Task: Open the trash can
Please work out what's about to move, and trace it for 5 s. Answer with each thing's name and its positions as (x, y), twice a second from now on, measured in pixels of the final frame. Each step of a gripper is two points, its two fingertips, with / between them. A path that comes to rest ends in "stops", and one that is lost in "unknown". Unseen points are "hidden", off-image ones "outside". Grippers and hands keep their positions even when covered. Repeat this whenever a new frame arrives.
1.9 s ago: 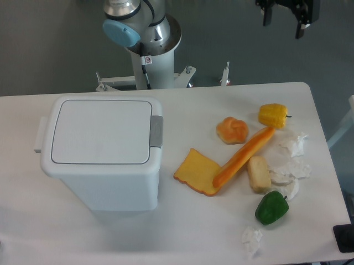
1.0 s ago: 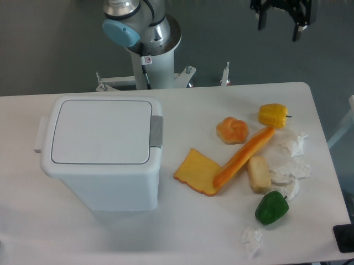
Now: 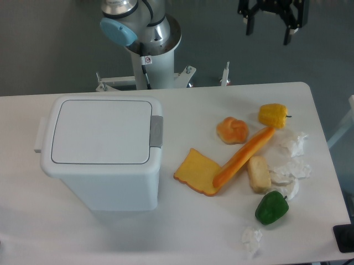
gripper: (285, 43)/(250, 34) (281, 48)/(243, 42) (283, 54)/(239, 51) (278, 59)/(234, 56) (279, 74)/(234, 73) (274, 81)/(231, 79) (250, 107)/(208, 100) (241, 127)/(198, 119) (224, 136)/(183, 127) (212, 143)/(172, 133) (205, 143)/(166, 133)

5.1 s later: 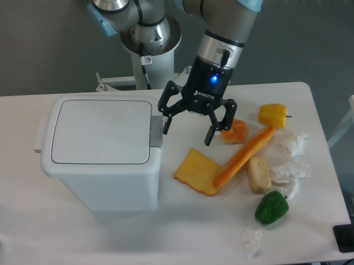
gripper: (205, 143)/(166, 133) (200, 144)/(161, 134) (199, 146)/(161, 135) (199, 146)/(161, 136) (198, 146)/(161, 136) stops

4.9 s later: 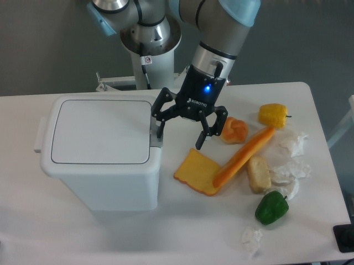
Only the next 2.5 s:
white trash can lid: (102, 131) (79, 111) (58, 108) (49, 108) stops
gripper: (196, 147)/(159, 137) (195, 147)/(158, 137) (195, 147)/(158, 136) (203, 144)/(163, 133) (226, 134)/(182, 124) (245, 124)/(200, 118)

